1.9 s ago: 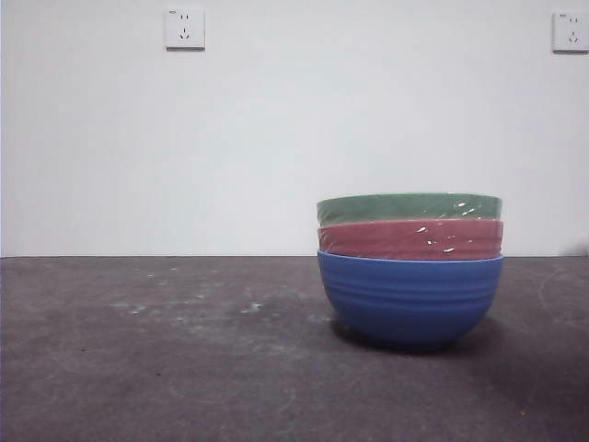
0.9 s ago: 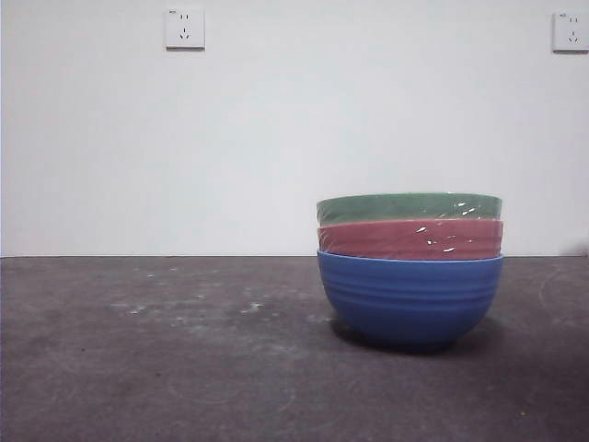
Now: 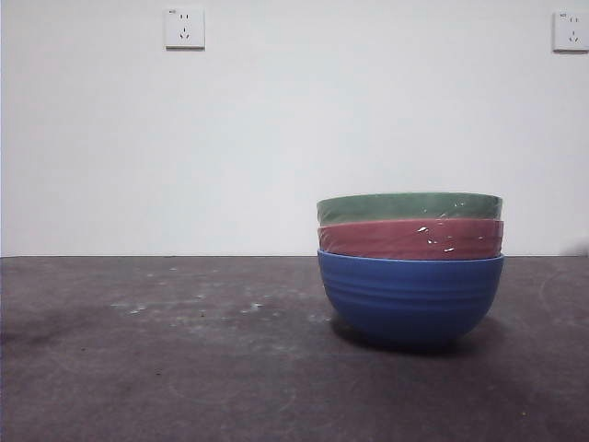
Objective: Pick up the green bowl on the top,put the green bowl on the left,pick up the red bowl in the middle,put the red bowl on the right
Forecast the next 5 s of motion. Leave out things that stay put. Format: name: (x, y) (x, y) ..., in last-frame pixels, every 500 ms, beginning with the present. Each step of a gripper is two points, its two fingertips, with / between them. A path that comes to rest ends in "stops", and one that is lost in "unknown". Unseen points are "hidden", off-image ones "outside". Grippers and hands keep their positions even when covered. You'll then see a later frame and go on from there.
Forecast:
green bowl: (409, 239) (409, 239) (409, 239) (409, 239) (409, 239) (409, 239) (397, 192) (379, 117) (180, 67) (113, 249) (140, 285)
red bowl: (410, 265) (410, 265) (410, 265) (410, 265) (410, 265) (410, 265) (405, 265) (398, 264) stops
blue bowl: (410, 298) (410, 298) (410, 298) (410, 298) (410, 298) (410, 298) (405, 297) (398, 294) stops
left gripper: outside outside (196, 10)/(217, 0) (284, 54)/(315, 12) (348, 141)/(379, 121) (372, 199)/(392, 193) (381, 157)/(393, 156) (390, 73)/(399, 73) (207, 18)/(215, 18) (148, 213)/(155, 215) (157, 251)/(167, 253)
right gripper: outside outside (557, 11)/(580, 37) (554, 12)/(587, 48) (554, 11)/(587, 48) (553, 11)/(587, 48) (553, 11)/(587, 48) (553, 11)/(587, 48) (553, 11)/(587, 48) (549, 30)/(586, 65) (514, 32)/(549, 70)

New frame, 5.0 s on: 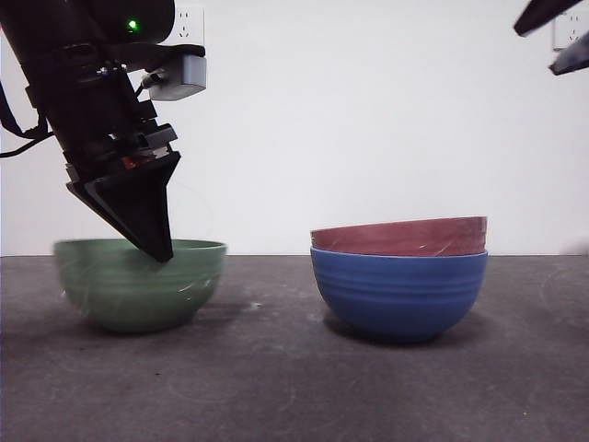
red bowl: (399, 264) (399, 264) (399, 264) (411, 262) (407, 207) (323, 170) (266, 259) (254, 316) stops
blue bowl: (399, 294) (399, 294) (399, 294) (409, 290) (415, 288) (408, 292) stops
left gripper: (158, 255)/(166, 259) (141, 163)/(190, 151) outside outside outside outside outside outside outside outside outside
right gripper: (517, 31)/(552, 70) (434, 69)/(469, 94) (399, 204)/(426, 205) (402, 245)/(414, 240) (372, 177)/(380, 174) (274, 128)/(283, 124) (206, 225)/(217, 219) (177, 202)/(217, 204) outside outside (543, 22)/(587, 60)

